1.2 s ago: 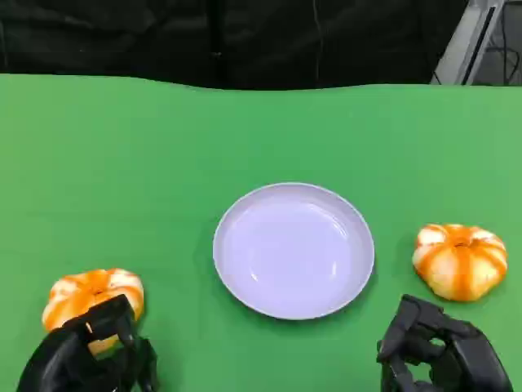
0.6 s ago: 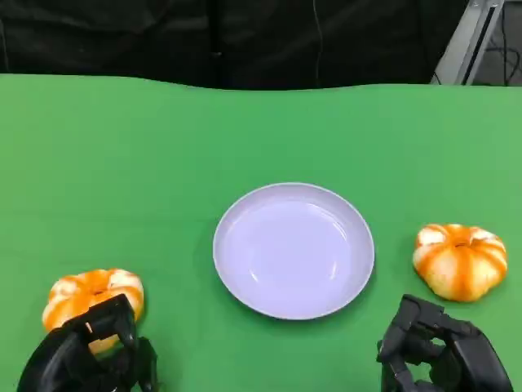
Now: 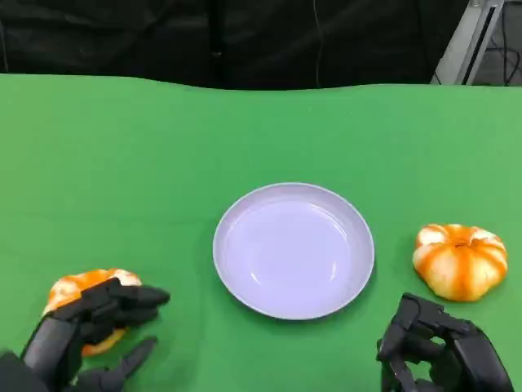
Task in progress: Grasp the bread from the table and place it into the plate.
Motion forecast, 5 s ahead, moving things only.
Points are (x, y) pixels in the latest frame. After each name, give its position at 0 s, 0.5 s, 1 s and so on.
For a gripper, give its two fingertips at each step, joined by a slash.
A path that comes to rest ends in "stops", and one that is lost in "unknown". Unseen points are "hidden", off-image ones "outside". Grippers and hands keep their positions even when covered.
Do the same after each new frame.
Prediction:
orange-striped bread bun: (94, 311) (94, 311) (94, 311) (96, 307) (98, 304) (100, 301) (101, 290) (96, 270) (121, 244) (192, 202) (241, 194)
left gripper: (155, 339)/(169, 296) (147, 355)/(150, 269) (135, 363)/(136, 256) (120, 349)/(126, 260) (111, 338)/(118, 260) (118, 333)/(117, 262) (125, 317)/(114, 263) (124, 294)/(110, 255) (148, 272)/(135, 232) (213, 234)/(205, 192) (258, 227)/(254, 186)

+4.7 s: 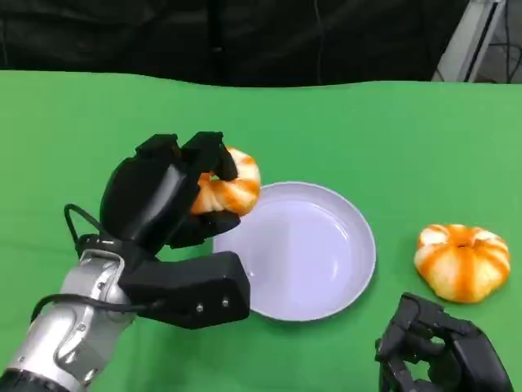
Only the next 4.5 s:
orange-striped bread bun: (220, 185) (254, 201) (268, 224) (272, 230) (273, 232) (271, 247) (271, 247) (271, 247) (274, 248) (269, 248)
left gripper: (239, 219)/(233, 176) (270, 233)/(268, 192) (284, 255)/(282, 217) (289, 263)/(292, 211) (292, 265)/(297, 207) (291, 252)/(294, 163) (282, 247)/(283, 158) (242, 237)/(260, 190) (146, 363)/(130, 327) (129, 382)/(101, 338)

